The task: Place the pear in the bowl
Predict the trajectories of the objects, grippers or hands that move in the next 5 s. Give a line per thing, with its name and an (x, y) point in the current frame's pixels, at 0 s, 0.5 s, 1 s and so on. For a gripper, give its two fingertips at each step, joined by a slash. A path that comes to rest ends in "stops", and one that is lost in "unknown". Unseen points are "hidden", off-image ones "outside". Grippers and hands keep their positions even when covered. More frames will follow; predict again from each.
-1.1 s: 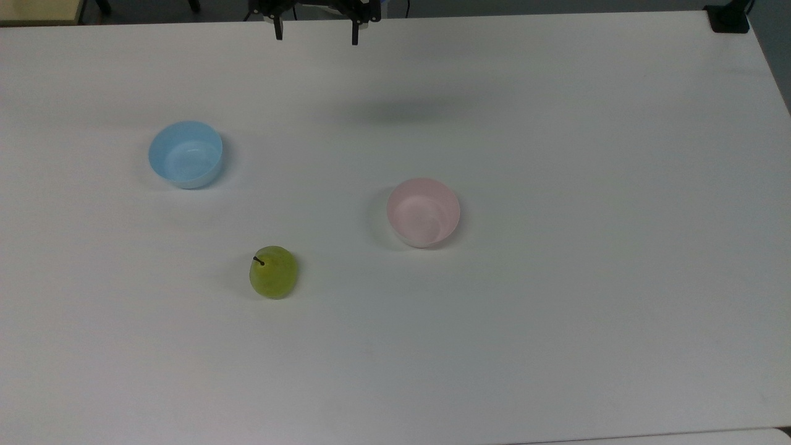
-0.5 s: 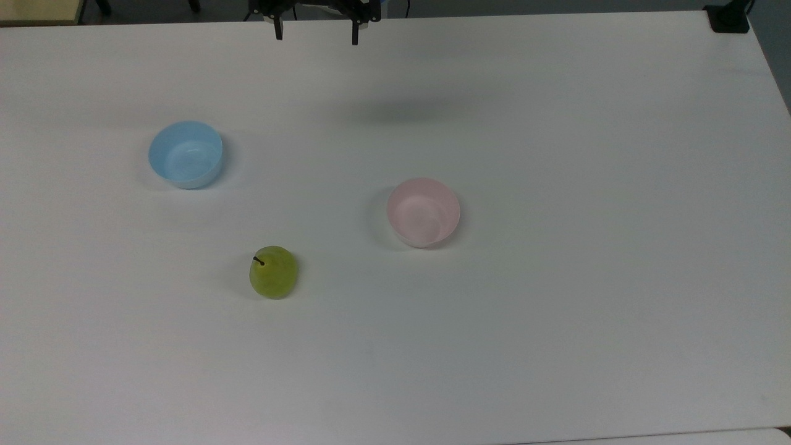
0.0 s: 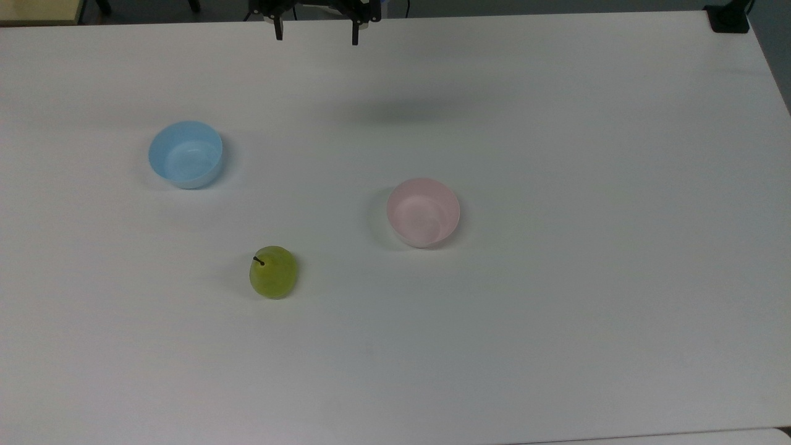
green pear: (274, 272) (274, 272) (274, 272) (274, 272) (274, 272) (274, 272) (275, 273) (292, 247) (361, 198) (412, 196) (422, 214)
gripper: (285, 37)/(352, 41) (268, 72)/(335, 74) (247, 167)/(312, 168) (246, 230)/(308, 231) (246, 259)/(304, 260) (252, 274)/(299, 274) (252, 276)/(295, 277) (267, 246)/(313, 248) (340, 198)/(385, 199) (394, 198)/(436, 198) (404, 220)/(445, 219)

